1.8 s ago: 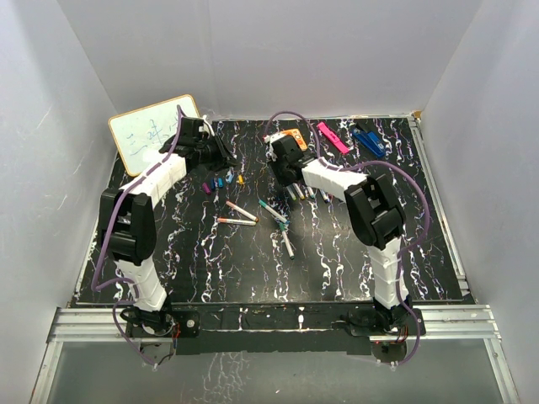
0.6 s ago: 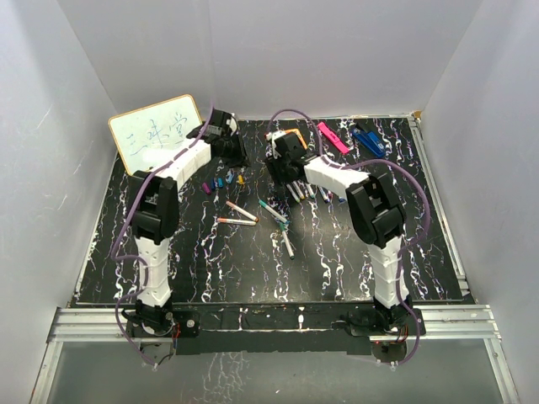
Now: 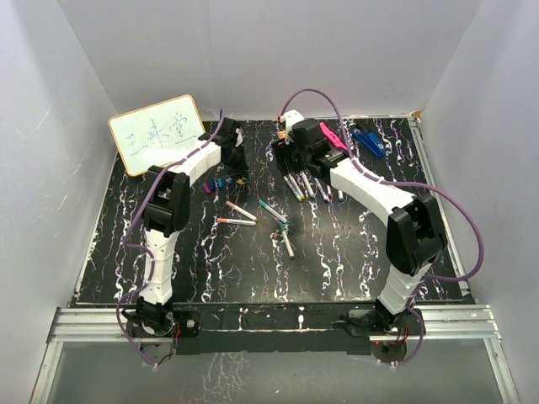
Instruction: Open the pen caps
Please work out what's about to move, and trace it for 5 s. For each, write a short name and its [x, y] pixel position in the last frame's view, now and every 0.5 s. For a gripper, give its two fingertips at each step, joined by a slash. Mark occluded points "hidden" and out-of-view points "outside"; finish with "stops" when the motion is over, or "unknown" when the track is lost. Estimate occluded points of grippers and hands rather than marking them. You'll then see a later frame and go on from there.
white pen with teal end: [273, 211] [273, 211] [273, 211] [273, 211] [273, 211] [274, 211] [273, 201] [266, 179] stops
teal cap: [263, 204] [263, 204] [263, 204] [263, 204] hidden [265, 200] [265, 190] [259, 168] hidden hidden [254, 170]
robot's left gripper: [248, 178]/[249, 178] [249, 178]/[250, 177] [248, 178]/[253, 177] [231, 173]/[254, 168] [218, 156]/[240, 146] [222, 157]/[243, 148] [229, 161]/[247, 151] [244, 173]/[259, 163] [255, 171]/[264, 165] [256, 170]/[263, 165] [259, 164]/[262, 162]
robot's right gripper: [278, 165]/[292, 159] [277, 185]/[290, 178] [270, 193]/[282, 186] [268, 210]/[279, 202] [269, 216]/[280, 209] [273, 212]/[275, 210] [275, 205]/[275, 205] [263, 178]/[264, 177] stops

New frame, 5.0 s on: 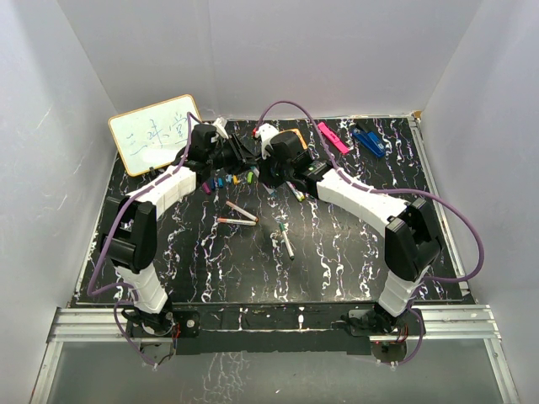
white pen with teal end: [264, 180] [264, 181] [265, 181] [267, 182] [269, 181] [280, 189] [292, 198] [283, 185] [281, 187] [280, 194] [280, 195]
teal cap: [254, 170] hidden hidden hidden hidden hidden [216, 149] [219, 162] [224, 167] [231, 178] [238, 176]
robot's left gripper: [259, 164]/[262, 161] [262, 162]/[263, 161] [265, 162]/[266, 161] [268, 164]/[269, 163] [267, 163]/[268, 162] [268, 166]/[269, 165] [218, 143]/[219, 142] [223, 157]/[224, 156] [227, 161]/[228, 160] [238, 175]/[239, 175] [244, 172]/[245, 172]
robot's right gripper: [260, 177]/[261, 177] [256, 181]/[265, 175] [254, 182]/[265, 175] [257, 182]/[260, 180] [260, 181]/[262, 180] [263, 182]/[265, 181] [282, 199]/[284, 198] [280, 187]/[282, 186] [275, 186]/[277, 186] [273, 186]/[277, 184] [271, 185]/[279, 181]

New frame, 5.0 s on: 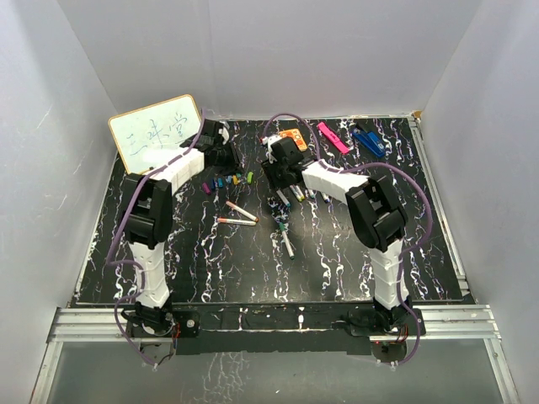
white pen with green tip: [286, 241] [286, 241] [286, 241] [286, 241] [286, 241] [286, 241] [281, 219] [275, 197] [270, 179] [268, 175] [268, 174]
green cap: [281, 226] [281, 226] [281, 226] hidden hidden hidden hidden hidden [264, 165] [264, 160] hidden
robot's left gripper: [244, 172]/[245, 172] [243, 177]/[244, 177] [241, 179]/[242, 178] [239, 179]/[244, 178] [230, 168]/[251, 161] [215, 133]/[236, 121] [212, 137]/[233, 125] [221, 145]/[239, 133] [246, 155]/[258, 146] [260, 164]/[270, 157] [262, 164]/[271, 159]
robot's right gripper: [271, 185]/[279, 181] [275, 173]/[285, 168] [276, 207]/[287, 202] [277, 229]/[288, 225] [278, 237]/[289, 232] [280, 241]/[288, 237] [284, 243]/[287, 242] [281, 226]/[281, 226] [268, 179]/[268, 179] stops

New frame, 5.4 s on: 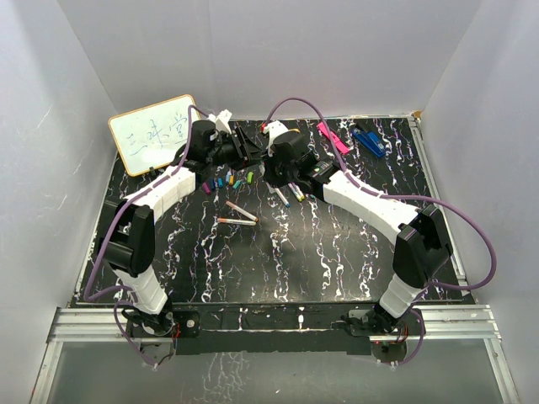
white pen with green tip: [267, 175] [267, 176] [268, 176] [270, 178] [272, 178] [275, 174] [280, 171] [286, 181] [290, 194] [289, 193] [287, 183]
robot's left gripper: [263, 160]/[269, 156] [265, 158]/[268, 157] [268, 160]/[269, 160] [272, 163]/[273, 162] [272, 162]/[273, 162] [273, 156]/[273, 156] [280, 152]/[281, 152] [280, 156]/[280, 155] [222, 136]/[223, 135] [229, 156]/[230, 155] [227, 164]/[228, 163]
robot's right gripper: [266, 176]/[266, 176] [266, 176]/[266, 176] [258, 179]/[276, 171] [258, 180]/[274, 173] [265, 176]/[266, 175] [267, 172]/[268, 171] [275, 168]/[276, 167] [276, 171]/[277, 171] [286, 191]/[287, 191] [284, 195]/[285, 195] [285, 178]/[286, 178]

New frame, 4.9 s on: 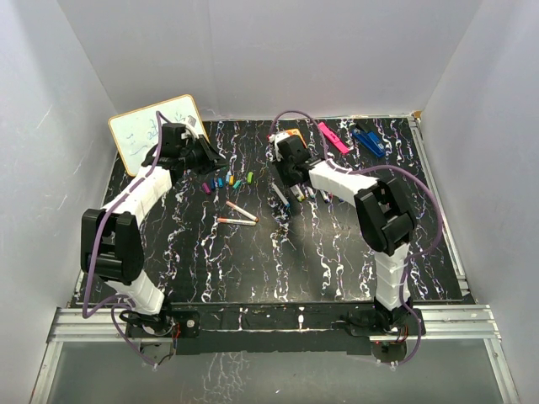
robot's left gripper: [227, 163]/[228, 163] [232, 169]/[233, 168] [239, 170]/[240, 170] [240, 170]/[241, 170] [246, 174]/[247, 174] [243, 175]/[245, 175] [243, 178]/[244, 178] [241, 178]/[246, 177] [240, 178]/[249, 176] [229, 166]/[245, 159] [209, 133]/[226, 120]
robot's right gripper: [284, 180]/[286, 180] [281, 180]/[282, 179] [278, 184]/[279, 183] [277, 181]/[278, 180] [276, 181]/[280, 179] [273, 167]/[282, 162] [273, 178]/[282, 173] [255, 195]/[264, 188] [253, 201]/[262, 194] [252, 202]/[263, 193] [240, 207]/[251, 196]

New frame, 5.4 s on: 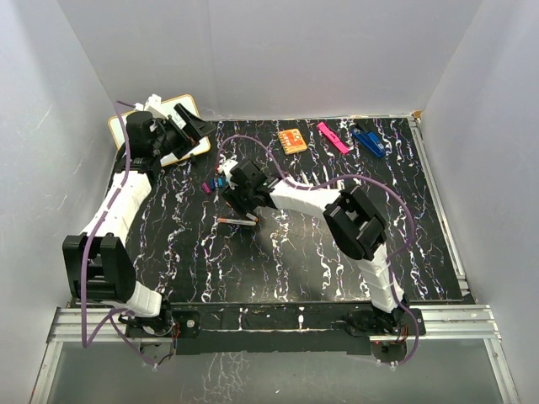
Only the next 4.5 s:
white pen with peach cap and brown end: [242, 211] [247, 202] [254, 192] [261, 182] [260, 175] stops
robot's left gripper: [201, 141]/[216, 127] [199, 140]/[214, 126] [198, 140]/[213, 126] [220, 154]/[233, 142] [244, 161]/[257, 151] [250, 161]/[259, 153] [255, 159]/[261, 155] [258, 156]/[261, 153] [259, 153]/[260, 153] [264, 151]/[265, 151]
robot's right gripper: [237, 210]/[246, 201] [242, 211]/[247, 207] [248, 206]/[248, 206] [262, 187]/[262, 187] [261, 176]/[261, 176] [259, 174]/[260, 173] [259, 169]/[259, 169] [259, 169]/[259, 169] [261, 171]/[261, 171] [251, 177]/[269, 166]

